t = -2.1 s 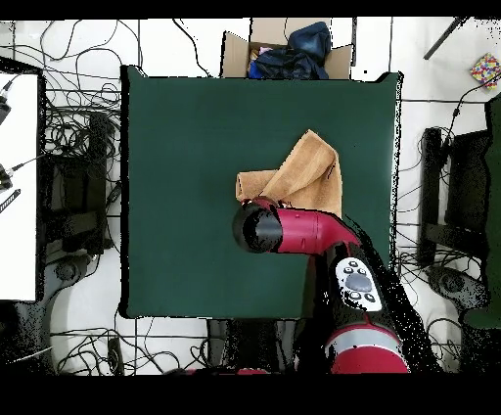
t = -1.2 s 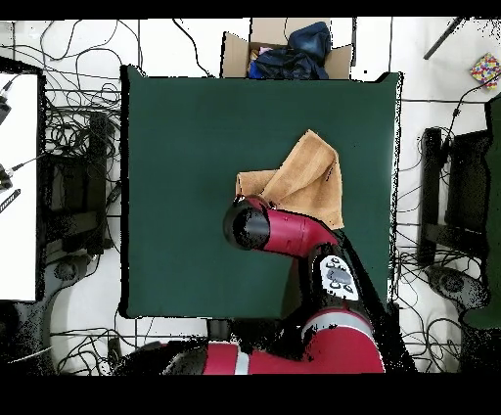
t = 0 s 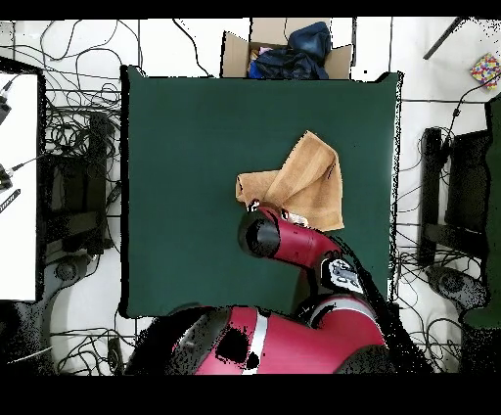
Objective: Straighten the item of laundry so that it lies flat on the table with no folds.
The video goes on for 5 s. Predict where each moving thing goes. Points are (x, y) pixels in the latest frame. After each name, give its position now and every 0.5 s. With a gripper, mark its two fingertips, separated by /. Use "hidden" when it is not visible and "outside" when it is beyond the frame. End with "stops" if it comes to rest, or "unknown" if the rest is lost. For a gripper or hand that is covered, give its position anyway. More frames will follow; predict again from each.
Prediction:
gripper: (264, 204)/(277, 208) (264, 205)/(276, 209) (260, 206)/(272, 210) (249, 208)/(261, 211) (246, 208)/(259, 212) (250, 211)/(263, 214) (256, 216)/(256, 216) (257, 216)/(257, 216) (258, 216)/(258, 216) (260, 211)/(260, 211) (259, 192)/(259, 192)

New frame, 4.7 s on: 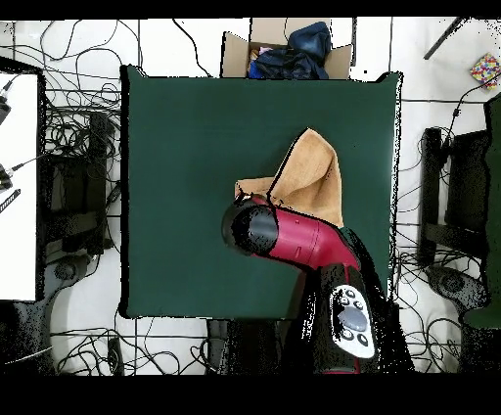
tan towel: (298, 189) (297, 183) (295, 179) (293, 176) (291, 173) (290, 171) stops
gripper: (262, 206)/(262, 206) (256, 184)/(256, 184) (252, 163)/(252, 163) (250, 151)/(250, 151) (244, 140)/(244, 140) (243, 130)/(243, 130) (236, 125)/(248, 127) (234, 119)/(248, 122) (243, 117)/(258, 120) (271, 127)/(286, 131) (280, 142)/(296, 146)

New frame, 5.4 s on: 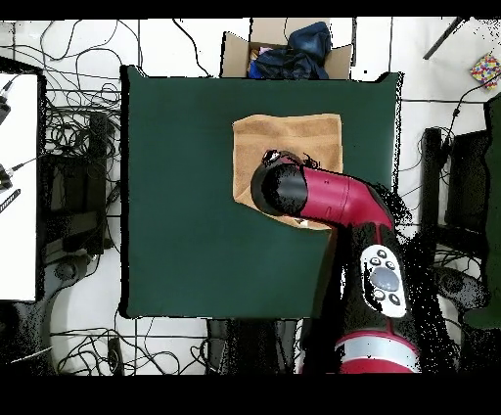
gripper: (284, 158)/(299, 161) (276, 174)/(291, 178) (262, 184)/(277, 187) (251, 187)/(265, 189) (248, 192)/(261, 194) (247, 192)/(260, 194) (253, 191)/(256, 192) (254, 191)/(254, 191) (255, 191)/(255, 191) (251, 198)/(251, 198) (248, 212)/(248, 212)

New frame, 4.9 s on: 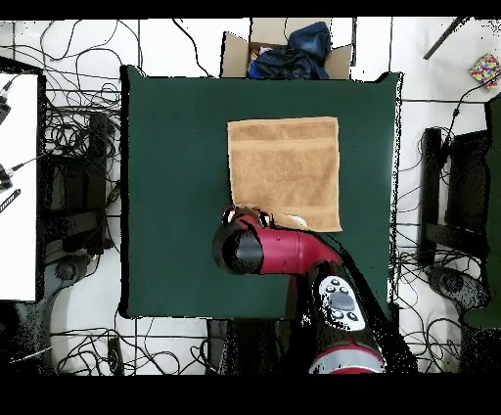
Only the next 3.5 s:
tan towel: (285, 173) (281, 180) (277, 187) (271, 199) (264, 212) (262, 216) stops
gripper: (249, 211)/(249, 211) (245, 224)/(245, 224) (245, 235)/(245, 235) (241, 248)/(241, 248) (233, 261)/(233, 261) (222, 274)/(236, 274) (224, 277)/(239, 277) (230, 267)/(245, 267)

